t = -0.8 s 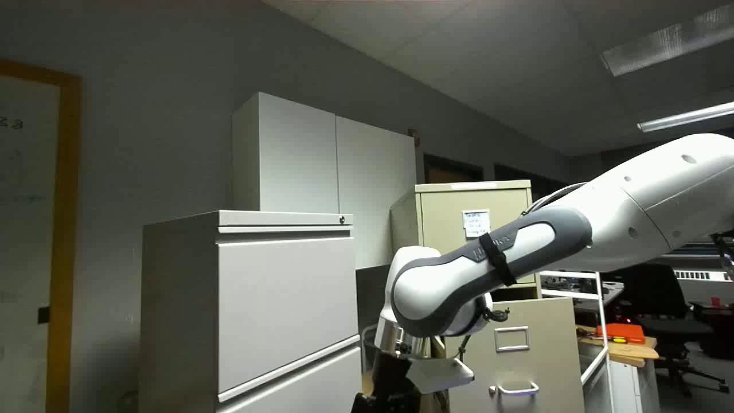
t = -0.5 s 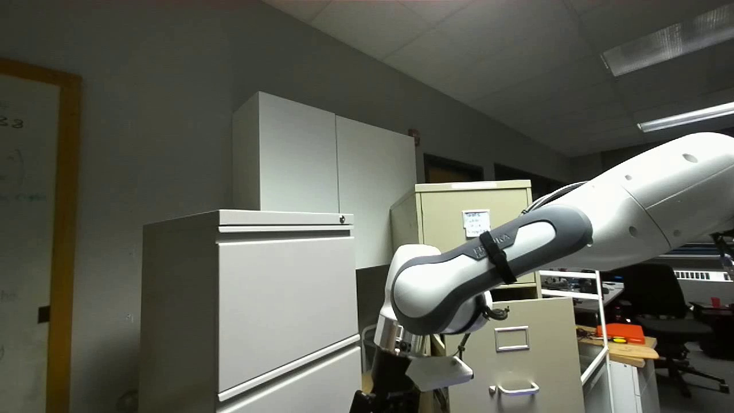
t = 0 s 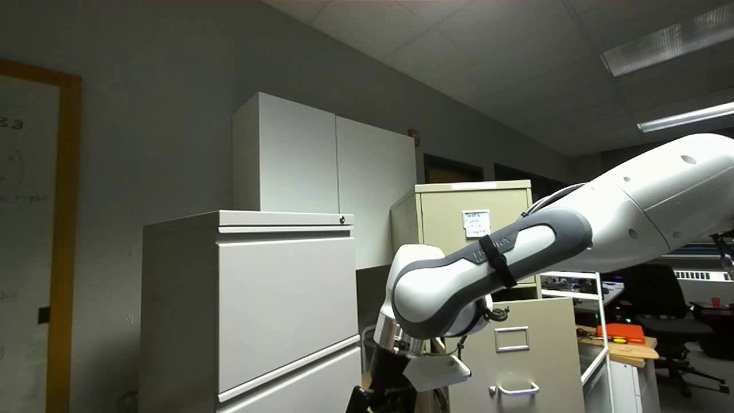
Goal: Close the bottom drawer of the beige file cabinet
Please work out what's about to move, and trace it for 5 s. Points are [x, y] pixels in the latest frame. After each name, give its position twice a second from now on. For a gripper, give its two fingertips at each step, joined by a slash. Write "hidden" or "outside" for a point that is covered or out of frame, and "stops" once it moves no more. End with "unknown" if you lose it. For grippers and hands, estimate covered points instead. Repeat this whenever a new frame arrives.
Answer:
beige file cabinet drawer: [508, 359] [508, 359] [508, 359] [508, 359] [507, 359] [506, 358] [502, 355] [497, 352] stops
gripper: outside [390, 412]/outside [420, 400]/[420, 400] [454, 381]/[454, 381] [469, 365]/[469, 364] [463, 351]/[462, 351] [443, 332]/[442, 332] [426, 303]/[426, 303] [410, 307]/[410, 307] [392, 330]/[392, 330] [431, 364]/[431, 364]

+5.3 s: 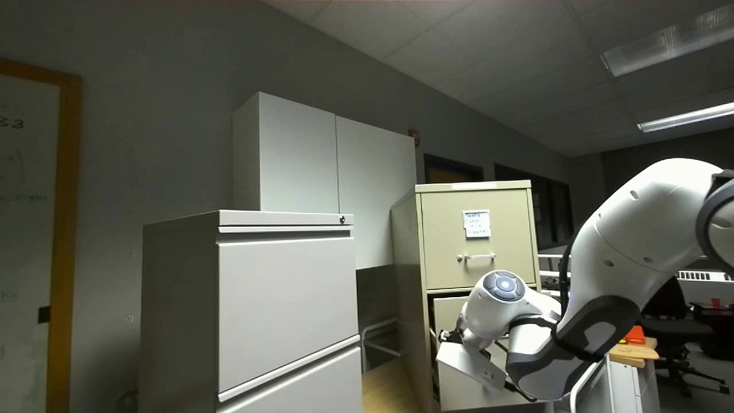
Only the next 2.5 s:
gripper: [457, 359]/[457, 359] [497, 316]/[497, 316] [491, 310]/[491, 310] [475, 322]/[475, 322] [477, 314]/[476, 314] [457, 317]/[457, 317]

